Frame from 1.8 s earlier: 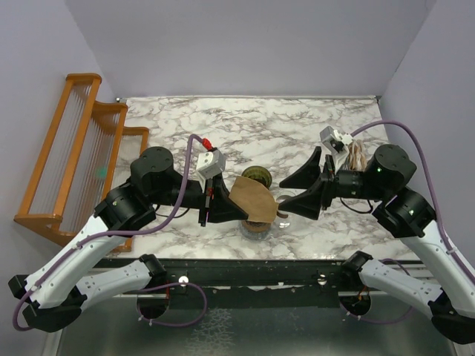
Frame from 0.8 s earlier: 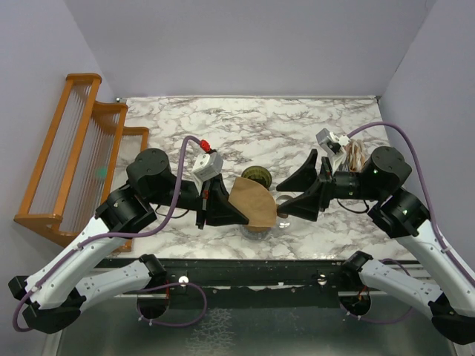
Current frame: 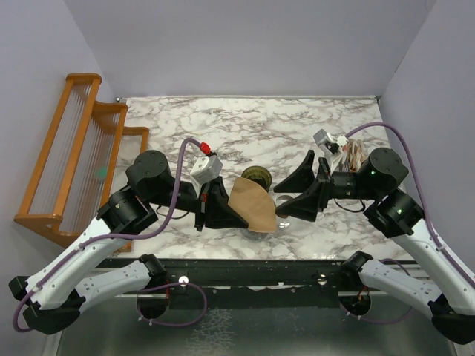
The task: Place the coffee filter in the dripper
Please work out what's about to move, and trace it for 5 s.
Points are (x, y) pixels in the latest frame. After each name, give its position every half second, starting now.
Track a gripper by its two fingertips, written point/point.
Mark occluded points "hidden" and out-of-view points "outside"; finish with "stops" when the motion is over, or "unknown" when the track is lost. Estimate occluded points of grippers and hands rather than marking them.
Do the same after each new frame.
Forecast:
brown paper coffee filter: (252, 205) (252, 206) (252, 209) (254, 208) (258, 206) (261, 204) (263, 202) (263, 197) (260, 171) (256, 166) (252, 167)
robot's left gripper: (249, 225)/(249, 225) (249, 226)/(249, 226) (249, 228)/(249, 228) (249, 228)/(249, 228) (252, 225)/(252, 225) (257, 221)/(257, 221) (258, 216)/(258, 216) (250, 192)/(259, 212) (224, 172)/(247, 187) (227, 169)/(252, 178) (228, 164)/(254, 170)
robot's right gripper: (276, 209)/(273, 190) (276, 210)/(272, 191) (277, 210)/(272, 190) (275, 212)/(270, 193) (276, 213)/(268, 194) (270, 208)/(264, 193) (264, 203)/(263, 200) (264, 195)/(264, 195) (260, 168)/(260, 168) (253, 167)/(253, 167) (252, 169)/(252, 169)

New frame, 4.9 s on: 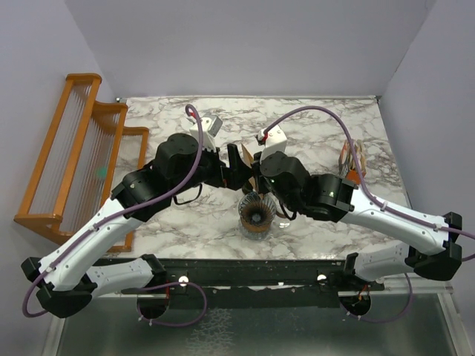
brown paper coffee filter: (252, 167) (251, 167) (249, 170) (247, 174) (244, 178) (247, 183) (251, 191) (255, 199) (258, 206) stops
robot's left gripper: (227, 164)/(253, 171) (228, 163)/(254, 169) (230, 165)/(253, 169) (230, 171)/(249, 174) (241, 174)/(241, 174) (244, 185)/(244, 185) (247, 195)/(247, 195) (241, 199)/(247, 200) (242, 195)/(250, 196) (253, 195)/(257, 196) (257, 201)/(259, 201)
robot's right gripper: (253, 169)/(253, 169) (251, 168)/(251, 168) (252, 169)/(252, 169) (249, 170)/(249, 170) (252, 174)/(252, 174) (263, 182)/(263, 182) (265, 193)/(265, 193) (270, 203)/(270, 203) (268, 206)/(268, 206) (265, 206)/(265, 206) (263, 206)/(263, 206)

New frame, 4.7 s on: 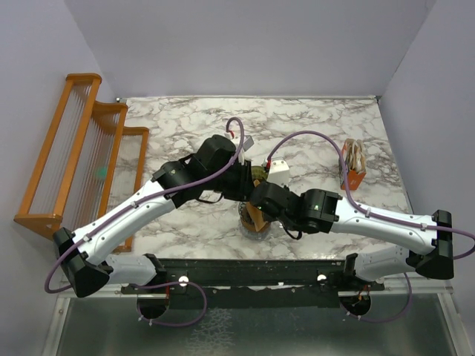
robot's left gripper: (256, 197)/(259, 197) (255, 204)/(256, 204) (256, 211)/(256, 211) (258, 208)/(265, 210) (255, 211)/(266, 214) (253, 211)/(266, 215) (254, 214)/(261, 216) (257, 216)/(257, 216) (257, 215)/(260, 215) (259, 208)/(264, 210) (253, 210)/(262, 214)
robot's right gripper: (264, 205)/(264, 205) (264, 206)/(264, 206) (258, 204)/(268, 202) (268, 196)/(279, 195) (273, 199)/(285, 197) stops

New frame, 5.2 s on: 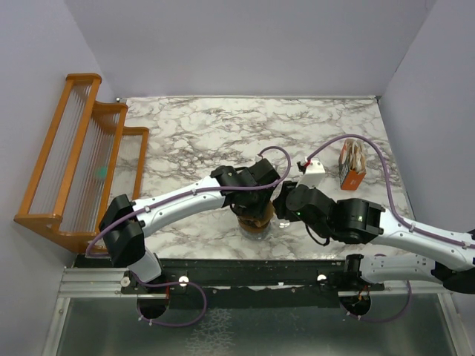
robot's left gripper: (249, 213)/(261, 217) (250, 212)/(261, 217) (253, 217)/(257, 218) (255, 219)/(255, 219) (259, 217)/(259, 217) (257, 218)/(257, 218) (255, 219)/(255, 219) (256, 218)/(256, 218) (257, 214)/(257, 214) (254, 200)/(255, 200) (248, 196)/(249, 197)
robot's right gripper: (274, 201)/(287, 200) (273, 202)/(285, 201) (273, 202)/(285, 201) (272, 203)/(285, 202) (272, 203)/(285, 202) (272, 205)/(279, 204) (271, 207)/(271, 207) (270, 209)/(270, 209) (268, 209)/(268, 209) (267, 210)/(268, 210) (265, 206)/(269, 205)

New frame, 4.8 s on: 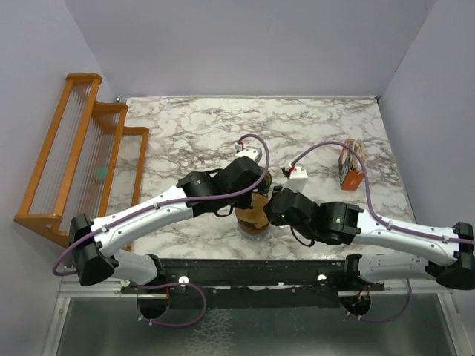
brown paper coffee filter: (252, 210) (254, 210) (255, 210) (255, 210) (255, 210) (250, 206) (242, 198) (233, 189) (226, 176) (217, 164) (207, 152)
ribbed glass dripper with wooden collar: (255, 217) (255, 217) (255, 217) (255, 217) (255, 217) (250, 214) (242, 206) (234, 197) (227, 185) (218, 173) (208, 160)
robot's left gripper: (250, 198)/(251, 198) (242, 189)/(243, 189) (220, 181)/(232, 183) (205, 180)/(233, 187) (202, 181)/(231, 188) (200, 181)/(230, 188) (198, 180)/(227, 187) (195, 181)/(224, 188) (192, 182)/(222, 188) (191, 183)/(221, 189) (189, 184)/(219, 190)
robot's right gripper: (265, 207)/(267, 207) (272, 203)/(277, 203) (292, 219)/(292, 219) (280, 233)/(280, 233) (268, 227)/(268, 227) (261, 225)/(261, 225) (252, 220)/(252, 220) (239, 214)/(239, 214) (237, 200)/(237, 200) (228, 191)/(228, 191) (219, 179)/(219, 179)

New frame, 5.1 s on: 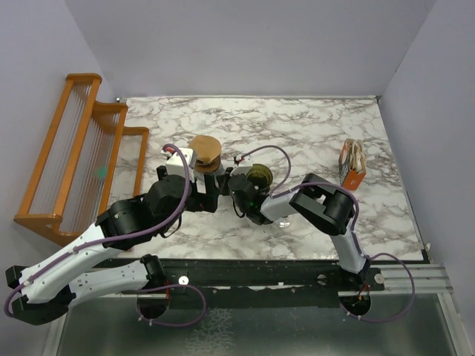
small clear glass with brown band: (285, 208) (285, 208) (285, 208) (285, 208) (285, 208) (285, 208) (285, 208) (278, 205) (266, 204) (258, 211) (253, 215)
robot's left gripper: (189, 184)/(219, 190) (187, 185)/(217, 190) (189, 184)/(219, 189) (194, 180)/(224, 185) stops
robot's right gripper: (217, 177)/(217, 177) (218, 179)/(218, 179) (234, 174)/(239, 173) (267, 180)/(276, 178) (291, 194)/(301, 193) (296, 200)/(304, 200) (294, 198)/(297, 198) (291, 196)/(291, 196) (275, 196)/(275, 196) (267, 203)/(267, 203) (262, 206)/(263, 206)

